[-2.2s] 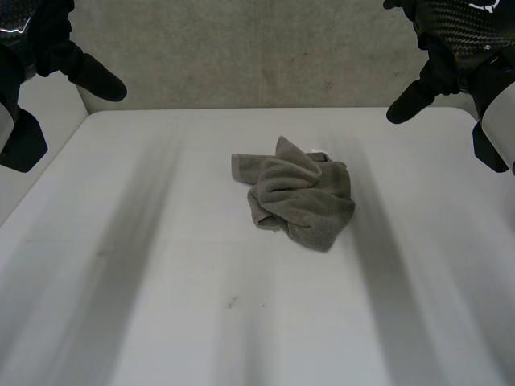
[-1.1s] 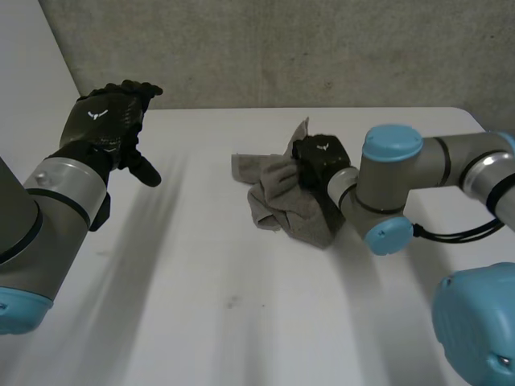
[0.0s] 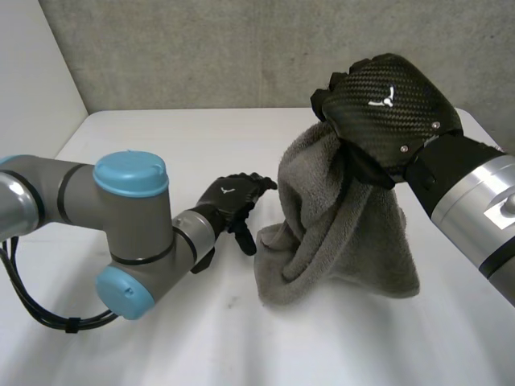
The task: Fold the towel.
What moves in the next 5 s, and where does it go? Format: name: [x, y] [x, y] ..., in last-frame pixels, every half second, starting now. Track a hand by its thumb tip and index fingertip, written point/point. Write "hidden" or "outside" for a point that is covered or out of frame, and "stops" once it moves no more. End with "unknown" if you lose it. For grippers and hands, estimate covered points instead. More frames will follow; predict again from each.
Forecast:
gray towel: [334, 220] [338, 227] [320, 245] [303, 256] [292, 242] [280, 228] [279, 226] [272, 227] [259, 206] [244, 180] [240, 168]
left robot hand: [251, 252]/[275, 187] [293, 253]/[304, 225] [224, 232]/[236, 210] [169, 216]/[181, 197] [169, 217]/[178, 199] [168, 218]/[175, 200] [152, 215]/[158, 197] [139, 213]/[144, 198] [100, 170]/[108, 152] [55, 117]/[67, 93] [44, 99]/[57, 74]
right robot hand: [342, 154]/[319, 117] [338, 162]/[316, 129] [346, 215]/[327, 191] [354, 259]/[336, 239] [364, 270]/[336, 230] [374, 282]/[335, 222] [396, 244]/[369, 182] [381, 226]/[359, 186] [416, 178]/[396, 147] [464, 122]/[446, 99] [480, 103]/[464, 83]

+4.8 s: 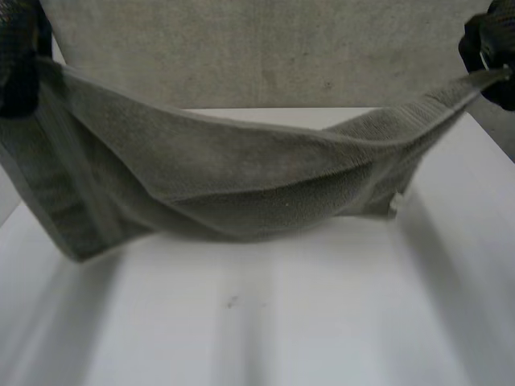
gray towel: [235, 165] [246, 172] [258, 178] [270, 185] [282, 249] [276, 245] [272, 228] [272, 221] [272, 221] [282, 226] [298, 233]
left robot hand: [28, 84]/[42, 58] [69, 122]/[79, 99] [110, 159]/[116, 140] [150, 197]/[153, 182] [104, 288]/[118, 270] [124, 240]/[135, 225] [151, 192]/[164, 167] [150, 182]/[172, 128] [143, 200]/[159, 125] [143, 213]/[152, 134] [144, 214]/[153, 135]
right robot hand: [492, 88]/[476, 69] [461, 125]/[446, 105] [430, 161]/[416, 140] [398, 198]/[386, 175] [474, 286]/[443, 260] [457, 249]/[434, 229] [427, 205]/[411, 178] [431, 200]/[414, 147] [436, 237]/[418, 182] [413, 243]/[392, 196] [379, 217]/[351, 171]

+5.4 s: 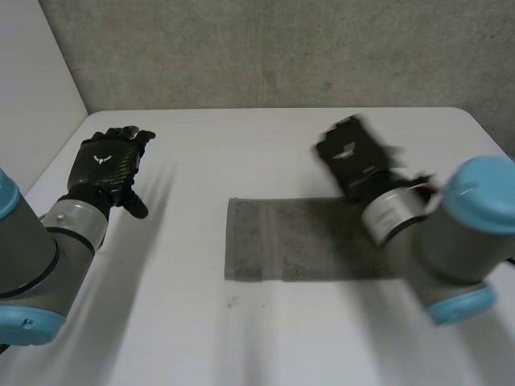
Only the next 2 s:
left robot hand: [144, 215]/[154, 135] [150, 216]/[161, 137] [228, 228]/[250, 154] [233, 215]/[247, 134] [218, 206]/[229, 121]
right robot hand: [352, 197]/[319, 151] [262, 263]/[225, 216] [376, 272]/[353, 214] [401, 262]/[389, 228] [399, 254]/[390, 230]

